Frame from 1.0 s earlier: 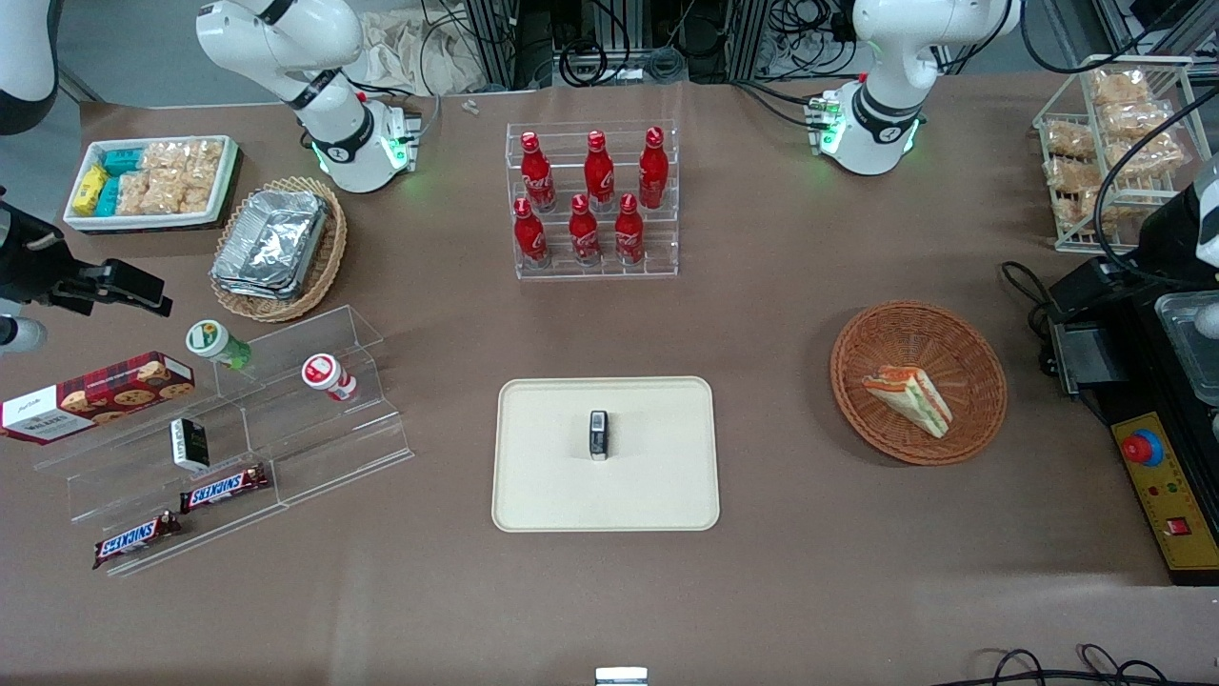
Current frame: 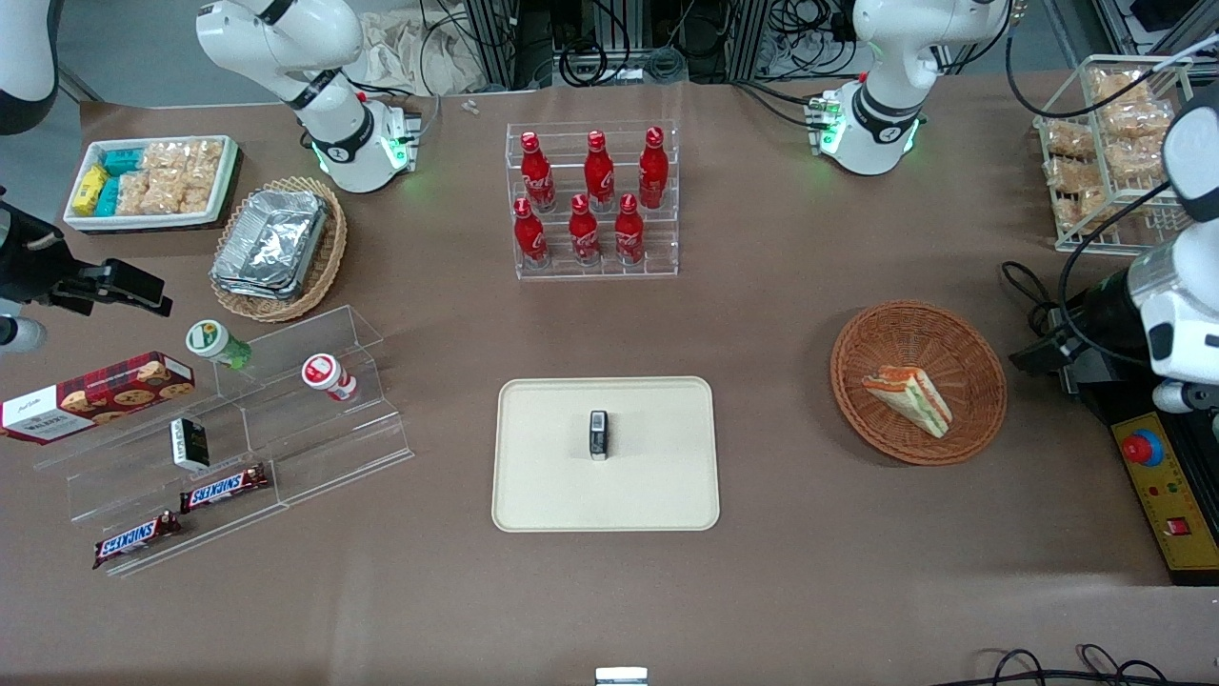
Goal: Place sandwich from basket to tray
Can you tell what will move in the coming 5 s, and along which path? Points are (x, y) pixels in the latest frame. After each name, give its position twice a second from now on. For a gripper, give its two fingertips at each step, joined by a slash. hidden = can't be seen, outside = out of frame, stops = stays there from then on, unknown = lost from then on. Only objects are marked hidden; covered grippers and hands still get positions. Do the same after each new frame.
wrapped triangular sandwich: (910, 398) (910, 398) (910, 398) (910, 398) (910, 398) (910, 398) (910, 398) (912, 398) (924, 400) (957, 399) (918, 409)
gripper: (1018, 366)/(1068, 325) (975, 400)/(1002, 350) (930, 408)/(954, 360) (918, 405)/(940, 359) (910, 401)/(932, 357) (904, 402)/(925, 359) (900, 404)/(921, 362) (900, 402)/(915, 372) (912, 401)/(921, 384) (957, 396)/(969, 378) (899, 389)/(909, 382)

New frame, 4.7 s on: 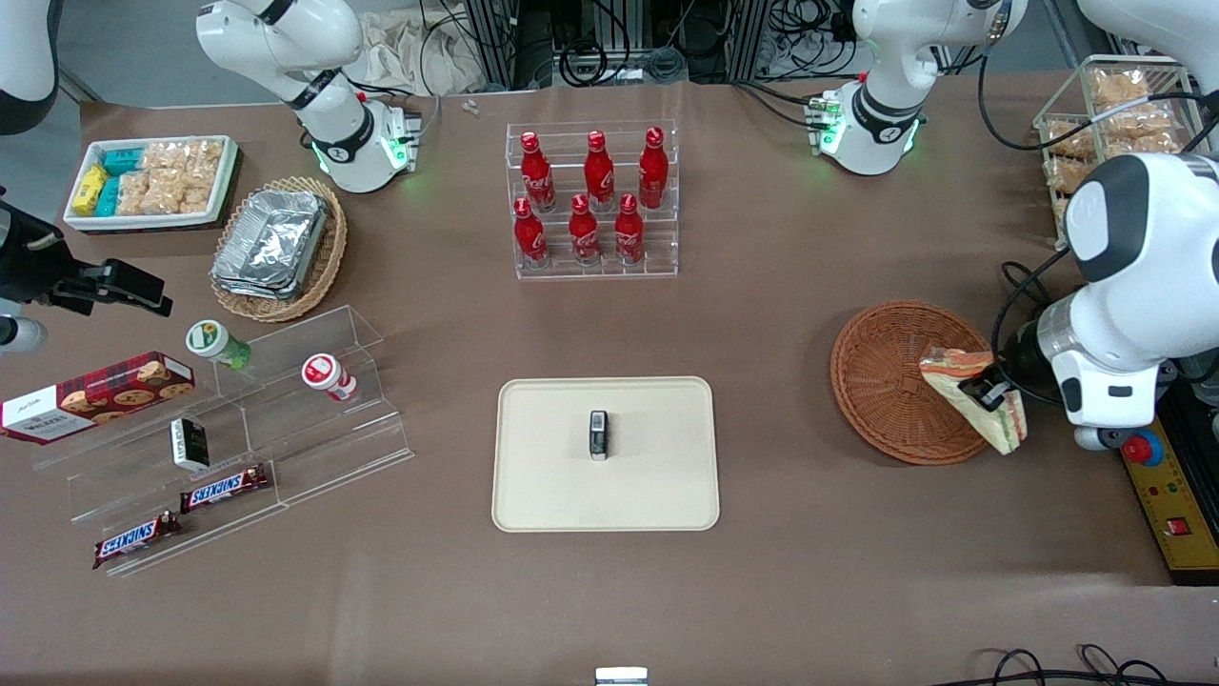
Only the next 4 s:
wrapped triangular sandwich: (975, 398) (875, 418) (775, 437) (689, 453) stops
gripper: (966, 393)/(981, 376) (827, 394)/(836, 389) (690, 437)/(698, 434) (681, 438)/(689, 437) (682, 435)/(697, 434) (666, 435)/(716, 433) (671, 446)/(725, 442) (793, 445)/(854, 426) (938, 391)/(1006, 367)

